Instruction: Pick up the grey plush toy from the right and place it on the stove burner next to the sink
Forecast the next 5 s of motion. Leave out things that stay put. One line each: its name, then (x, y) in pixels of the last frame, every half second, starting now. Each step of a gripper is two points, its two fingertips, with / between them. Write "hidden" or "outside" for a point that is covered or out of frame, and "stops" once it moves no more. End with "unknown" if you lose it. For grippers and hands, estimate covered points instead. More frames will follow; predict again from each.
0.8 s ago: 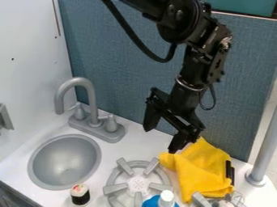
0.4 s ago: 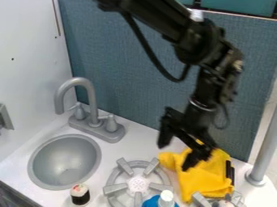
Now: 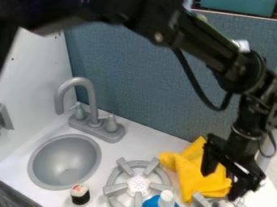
grey plush toy: (223, 205) (223, 205) (223, 205) (223, 205) (218, 202) (188, 189) (146, 170) (126, 172) (125, 181) (131, 180) (134, 178)
black robot gripper: (205, 175)/(231, 200) (208, 188)/(236, 203) (210, 201)/(240, 205) (211, 205)/(234, 205) (208, 203)/(225, 205) (179, 187)/(195, 194) (135, 168)/(151, 173) (115, 169)/(129, 174) (114, 178)/(128, 183) (118, 177)/(136, 184) (118, 167)/(144, 178)

